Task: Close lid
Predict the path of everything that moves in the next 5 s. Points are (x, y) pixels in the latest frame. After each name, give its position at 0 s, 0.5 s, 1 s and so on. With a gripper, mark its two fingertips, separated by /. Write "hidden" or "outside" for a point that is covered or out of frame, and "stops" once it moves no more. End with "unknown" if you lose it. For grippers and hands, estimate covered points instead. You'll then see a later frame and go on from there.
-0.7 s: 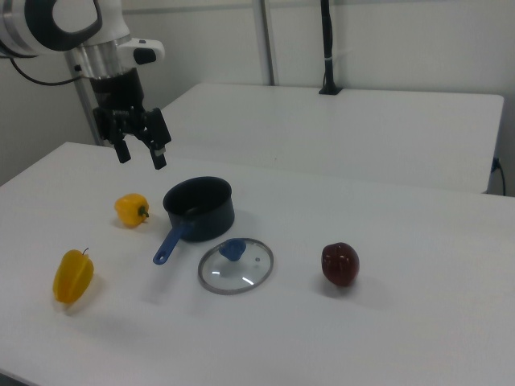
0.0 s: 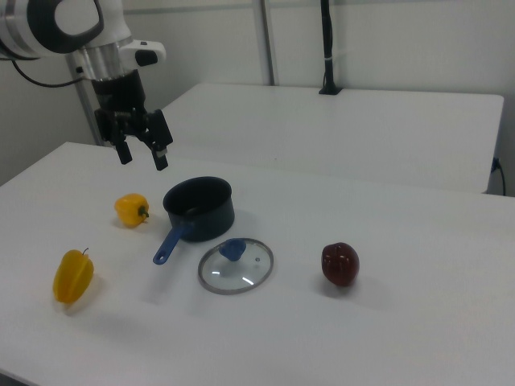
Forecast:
gripper: (163, 168)/(130, 163) (210, 200)/(173, 196) (241, 233)/(205, 228) (251, 251)/(217, 246) (247, 252)/(215, 244) (245, 255)/(216, 248) (245, 252)/(220, 246) (246, 252)/(219, 245) (247, 253)/(218, 246) (245, 255)/(221, 249) (241, 247)/(220, 242)

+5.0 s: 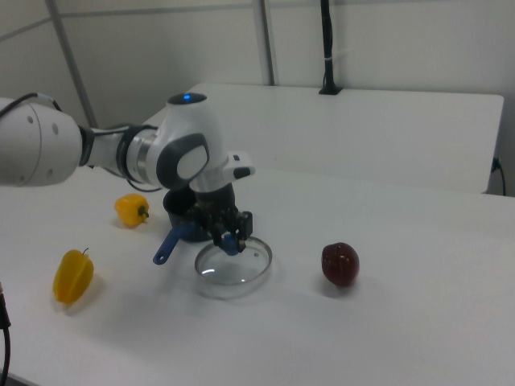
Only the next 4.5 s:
glass lid with blue knob: (233, 260) (212, 225) (190, 190) (191, 187) (195, 191) stops
gripper: (241, 249)/(220, 244) (243, 199)/(222, 195) (199, 172)/(177, 171) (202, 177)/(181, 177) (201, 180)/(180, 181) (203, 176)/(182, 177) (202, 181)/(181, 182) (203, 184)/(179, 184) (205, 172)/(173, 171) (178, 164)/(144, 163)

